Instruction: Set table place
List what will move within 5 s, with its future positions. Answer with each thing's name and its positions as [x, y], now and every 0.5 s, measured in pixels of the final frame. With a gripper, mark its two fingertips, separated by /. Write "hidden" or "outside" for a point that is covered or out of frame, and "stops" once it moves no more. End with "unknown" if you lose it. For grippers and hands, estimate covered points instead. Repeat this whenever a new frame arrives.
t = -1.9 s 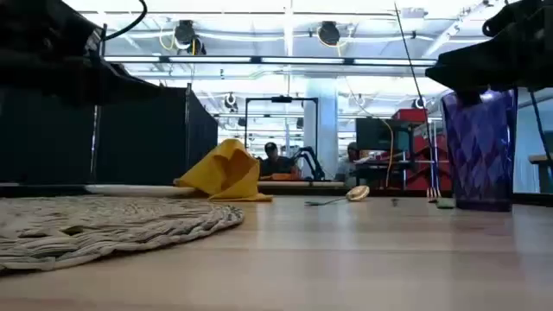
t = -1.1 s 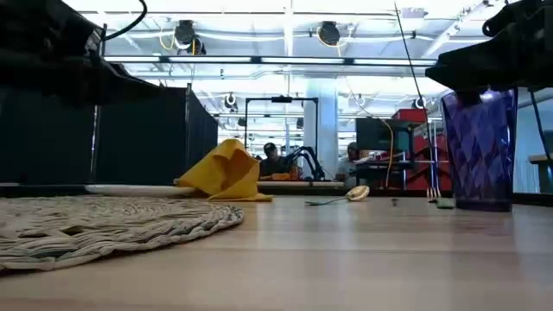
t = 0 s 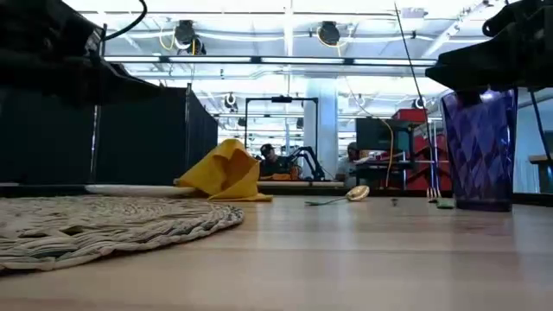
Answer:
left gripper: [162, 89]/[159, 92] [162, 89]/[159, 92] [163, 88]/[159, 91] [163, 72]/[160, 78] [160, 18]/[160, 27] [162, 0]/[159, 0] outside outside outside [181, 71]/[173, 75] [194, 62]/[185, 69]
right gripper: [425, 71]/[426, 74] [425, 71]/[426, 74] [425, 71]/[426, 74] [429, 56]/[428, 62] [443, 0]/[435, 13] outside outside outside outside [349, 9]/[350, 21] [334, 0]/[333, 2]

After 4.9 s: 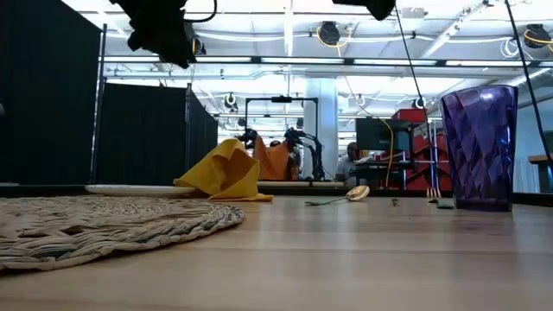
round woven placemat: [78, 225] [78, 225] [78, 225] [78, 225] [78, 225] [78, 225] [87, 228] [111, 237] [138, 242] [154, 244] [154, 244]
left gripper: [195, 61]/[186, 68] [191, 65]/[180, 72] [186, 68]/[174, 75] [146, 119]/[136, 123] [96, 150]/[87, 151] [67, 173]/[59, 174] [65, 190]/[58, 190] [96, 196]/[89, 196] [132, 197]/[124, 198] [150, 171]/[143, 173] [79, 189]/[69, 191]
right gripper: [334, 0]/[333, 2] outside outside [308, 0]/[308, 0] [307, 4]/[304, 8] [307, 6]/[304, 11] stops

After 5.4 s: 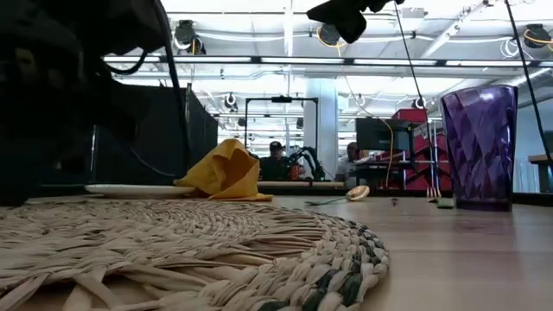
round woven placemat: [154, 244] [161, 244] [193, 246] [241, 247] [281, 246] stops
left gripper: [22, 204]/[10, 206] [66, 206]/[54, 207] [144, 208]/[134, 208] [227, 206]/[217, 207] [293, 193]/[284, 195] [287, 134]/[280, 138] [236, 104]/[230, 109] [204, 69]/[200, 75] [189, 83]/[184, 88] [181, 113]/[173, 117] [149, 139]/[140, 143]
right gripper: [309, 10]/[306, 14] [321, 3]/[318, 5] [331, 0]/[328, 1] [335, 0]/[333, 0] [338, 1]/[336, 2] [337, 7]/[334, 12] [342, 2]/[333, 21] [331, 44]/[326, 65] [309, 74]/[312, 91] [279, 95]/[289, 113] [272, 99]/[284, 117]

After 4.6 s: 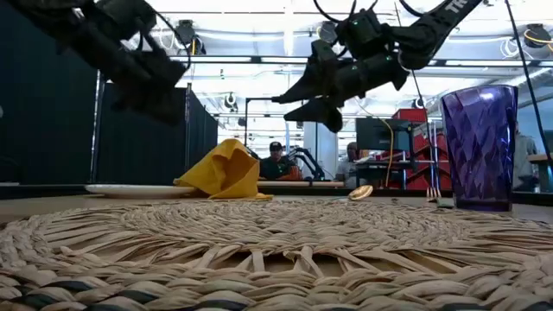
left gripper: [180, 119]/[171, 123] [141, 144]/[132, 148] [153, 161]/[144, 164] [166, 178]/[156, 180] [181, 176]/[171, 178] [170, 160]/[161, 163] [124, 163]/[115, 165] [117, 162]/[108, 163] [114, 167]/[105, 168] [118, 180]/[109, 180] [120, 185]/[111, 186]
right gripper: [272, 99]/[283, 117] [272, 99]/[284, 117] [279, 85]/[287, 104] [286, 70]/[290, 90] [292, 59]/[293, 80] [295, 57]/[295, 77] stops

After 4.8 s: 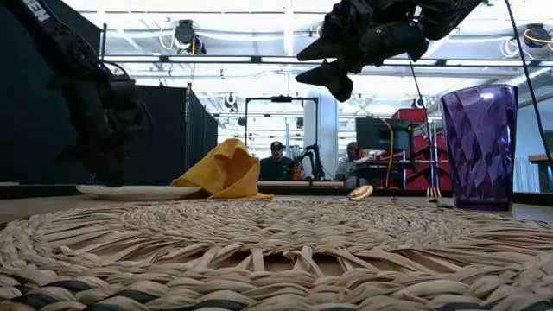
white plate with blue pattern: [139, 192] [134, 192] [129, 192] [125, 192] [125, 192] [125, 192] [125, 192] [144, 192] [169, 193] stops
left gripper: [121, 187]/[112, 187] [118, 183]/[109, 184] [115, 179]/[105, 180] [112, 179]/[102, 179] [110, 183]/[100, 183] [113, 186]/[102, 186] [135, 188]/[124, 188] [163, 189]/[152, 189] [186, 177]/[176, 178] [176, 123]/[167, 126] [161, 107]/[151, 111]
right gripper: [297, 57]/[296, 79] [297, 58]/[296, 79] [297, 58]/[296, 79] [297, 58]/[296, 79] [298, 55]/[296, 77] [298, 53]/[295, 74] [297, 48]/[294, 71] [296, 45]/[293, 69] [296, 46]/[292, 69] [288, 56]/[286, 76] [252, 81]/[252, 91]

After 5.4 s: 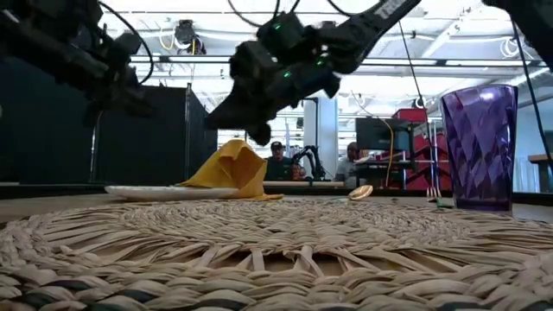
white plate with blue pattern: [172, 193] [172, 193] [172, 193] [173, 189] [176, 181] [179, 175] [183, 173] [186, 169] [188, 152] [181, 98] [174, 45]
left gripper: [156, 111]/[147, 117] [145, 135]/[136, 141] [137, 147]/[126, 153] [135, 152]/[122, 157] [139, 149]/[120, 155] [145, 149]/[122, 154] [155, 155]/[131, 156] [163, 156]/[140, 155] [164, 134]/[147, 138] [147, 81]/[136, 96] [130, 28]/[124, 54]
right gripper: [206, 120]/[206, 126] [221, 162]/[225, 166] [232, 175]/[236, 179] [232, 181]/[236, 185] [230, 188]/[234, 191] [228, 192]/[232, 196] [228, 193]/[232, 197] [226, 181]/[229, 185] [226, 116]/[228, 122] [279, 64]/[281, 73] [332, 13]/[334, 25]

